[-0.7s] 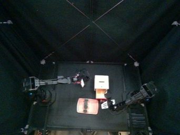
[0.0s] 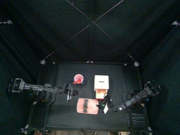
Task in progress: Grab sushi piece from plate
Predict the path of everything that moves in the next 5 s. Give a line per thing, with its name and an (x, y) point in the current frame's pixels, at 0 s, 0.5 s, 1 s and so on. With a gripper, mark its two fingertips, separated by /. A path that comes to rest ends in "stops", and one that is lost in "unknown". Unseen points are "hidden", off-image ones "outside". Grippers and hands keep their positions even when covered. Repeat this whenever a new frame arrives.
robot's left gripper: (80, 94)/(80, 94) (74, 96)/(74, 97) stops
robot's right gripper: (97, 106)/(99, 101) (92, 102)/(95, 96) (88, 103)/(91, 97) (86, 103)/(89, 98) (87, 97)/(91, 94) (89, 95)/(94, 92) (87, 99)/(90, 94) (88, 103)/(89, 97) (88, 103)/(89, 97) stops

